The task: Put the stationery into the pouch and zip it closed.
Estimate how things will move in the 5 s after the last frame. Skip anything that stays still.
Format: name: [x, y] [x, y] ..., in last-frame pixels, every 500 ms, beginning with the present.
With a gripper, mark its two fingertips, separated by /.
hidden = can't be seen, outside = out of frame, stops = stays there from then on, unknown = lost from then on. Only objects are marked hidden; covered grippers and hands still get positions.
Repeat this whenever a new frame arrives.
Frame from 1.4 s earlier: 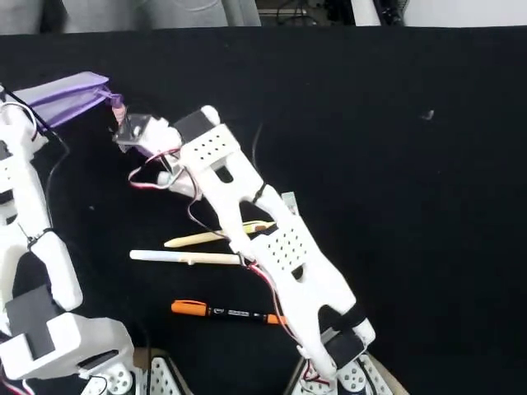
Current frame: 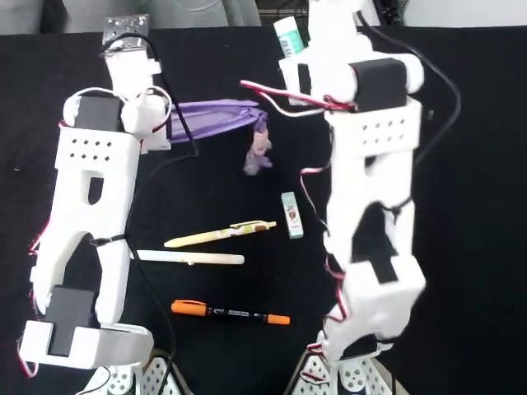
green and white glue stick: [293, 49] [272, 61] [251, 74] [224, 90] [202, 100] [195, 107] [197, 106] [200, 105] [203, 117] [205, 124] [209, 128]
right gripper: [291, 71]/[314, 63] [267, 79]/[291, 70] [243, 88]/[269, 77] [214, 99]/[240, 87] [190, 108]/[213, 93] [183, 115]/[205, 100] [189, 116]/[219, 94] [189, 116]/[221, 92] [192, 128]/[215, 115] [188, 127]/[209, 110] [188, 123]/[208, 104]

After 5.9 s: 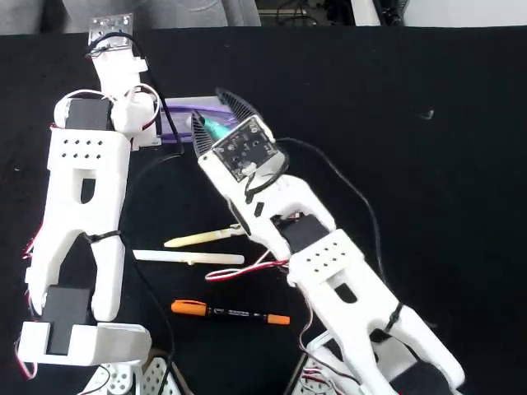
purple mesh zipper pouch: [198, 119] [195, 118] [177, 117] [170, 115] [170, 115] [170, 115] [174, 115] [183, 115] stops
green and white glue stick: [218, 132] hidden [154, 115] [146, 114] [146, 114] [146, 114] [150, 114] [154, 114] stops
mint eraser in white sleeve: [292, 215] hidden hidden [292, 215] [292, 215] [292, 215] [292, 214] [295, 195] [269, 141] [237, 104] [217, 98]
left gripper: [159, 130]/[158, 121] [159, 130]/[158, 121] [140, 126]/[138, 117] [133, 124]/[132, 115] [133, 124]/[132, 115] [133, 124]/[132, 115] [138, 125]/[137, 116] [148, 127]/[146, 118] stops
right gripper: [194, 111]/[217, 89] [230, 92]/[271, 65] [256, 132]/[301, 103] [303, 173]/[343, 161] [290, 201]/[326, 189] [283, 212]/[314, 201] [281, 210]/[304, 202] [283, 186]/[303, 181] [254, 134]/[277, 124] [221, 97]/[243, 87] [203, 90]/[223, 79]

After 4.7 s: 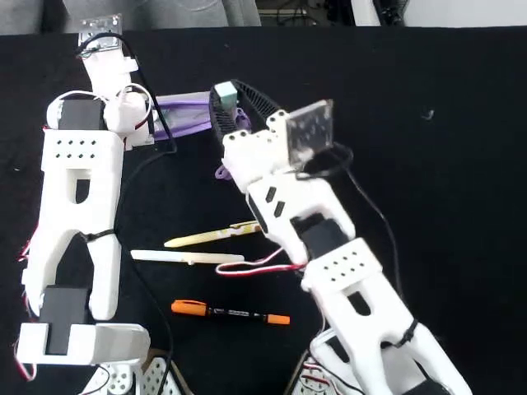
purple mesh zipper pouch: [187, 114] [187, 115] [189, 116] [189, 117] [191, 116] [191, 116] [186, 115] [162, 113] [136, 110] [128, 109] [98, 106]
green and white glue stick: [156, 114] [156, 114] hidden hidden hidden hidden [154, 114] [134, 112] [111, 110] [105, 109] [72, 109]
mint eraser in white sleeve: [227, 98] [210, 99] [201, 99] [200, 103] [211, 132] [203, 132] [221, 264] [233, 296] stops
left gripper: [152, 128]/[150, 118] [152, 128]/[150, 118] [153, 128]/[152, 119] [153, 128]/[152, 119] [153, 128]/[151, 119] [152, 128]/[151, 119] [150, 128]/[148, 119] [126, 124]/[124, 115] [102, 121]/[99, 112] [95, 120]/[91, 111] [65, 119]/[61, 111]
right gripper: [213, 88]/[233, 80] [197, 91]/[216, 79] [187, 91]/[206, 79] [184, 97]/[213, 78] [190, 110]/[205, 99] [185, 102]/[194, 95] [209, 75]/[223, 66] [234, 110]/[258, 97] [233, 181]/[256, 161] [207, 268]/[222, 244] [217, 300]/[236, 276]

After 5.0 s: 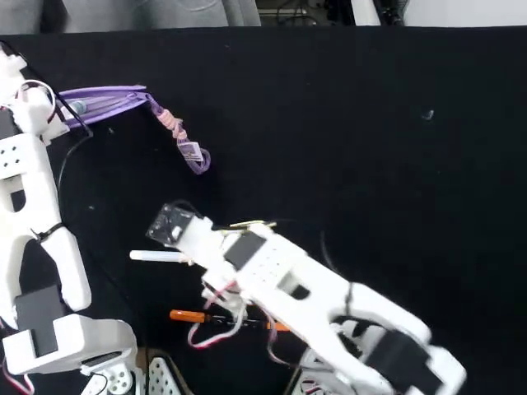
purple mesh zipper pouch: [98, 106] [98, 106] [111, 105] [134, 108] [156, 111] [175, 118] [186, 124] [181, 123] [163, 116] [144, 112] [123, 109]
green and white glue stick: [72, 109] [72, 109] [83, 107] [101, 111] [120, 116] [137, 122] [148, 128] [145, 127] [138, 124] hidden hidden
mint eraser in white sleeve: [235, 295] hidden [254, 255] hidden [179, 137] [179, 132] [182, 126] [185, 126] hidden hidden hidden
left gripper: [65, 119]/[61, 111] [65, 119]/[61, 111] [77, 119]/[74, 110] [100, 122]/[97, 114] [120, 126]/[118, 117] [135, 129]/[133, 120] [144, 131]/[142, 122] [138, 128]/[136, 119] [122, 123]/[120, 114] [104, 119]/[101, 110] [86, 117]/[82, 109]
right gripper: [217, 300]/[236, 276] [224, 297]/[240, 287] [234, 258]/[251, 245] [209, 174]/[227, 159] [173, 136]/[192, 119] [160, 132]/[179, 115] [166, 126]/[183, 111] [178, 121]/[198, 105] [196, 122]/[225, 100] [206, 170]/[232, 143] [189, 271]/[205, 238]

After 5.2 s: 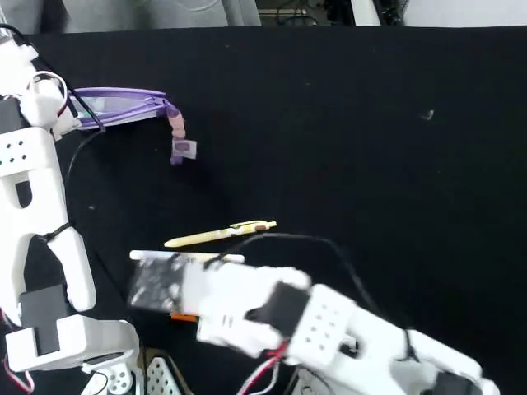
purple mesh zipper pouch: [114, 108] [110, 108] [106, 108] [102, 108] [98, 109] [47, 112] [13, 121] [1, 130] [1, 134] [2, 135] [6, 137]
left gripper: [78, 116]/[74, 108] [74, 116]/[70, 108] [70, 117]/[66, 108] [66, 117]/[62, 109] [63, 118]/[58, 109] [14, 126]/[10, 118] outside outside outside outside outside
right gripper: [183, 312]/[194, 276] [195, 330]/[199, 298] [197, 321]/[204, 290] [198, 312]/[208, 283] [200, 303]/[212, 275] [202, 304]/[214, 277] [197, 321]/[207, 294] [196, 326]/[204, 303] [196, 326]/[203, 308] [194, 322]/[200, 307] [190, 314]/[196, 299]

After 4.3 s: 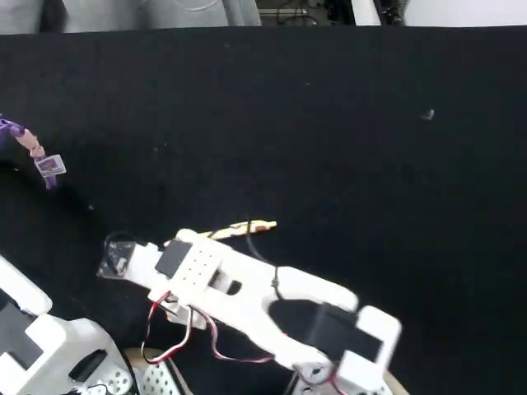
purple mesh zipper pouch: [1, 134] [4, 136] [8, 138] [12, 140] [81, 138] [151, 135] [189, 135] [196, 136] [199, 136] [203, 137] [188, 136]
orange and black marker: [226, 323] hidden hidden hidden hidden [259, 167] [265, 156] [259, 149] [228, 134] [215, 130] hidden
left gripper: outside outside outside outside outside [137, 142]/[136, 133] [147, 142]/[146, 133] [155, 142]/[153, 133] [158, 143]/[157, 134] [159, 143]/[158, 134] [143, 140]/[142, 131]
right gripper: [196, 325]/[202, 310] [192, 317]/[198, 303] [187, 310]/[194, 295] [183, 302]/[190, 287] [204, 242]/[218, 226] [225, 183]/[246, 164] [247, 154]/[269, 133] [244, 148]/[268, 132] [215, 135]/[237, 120] [204, 131]/[222, 116] [214, 134]/[243, 112]

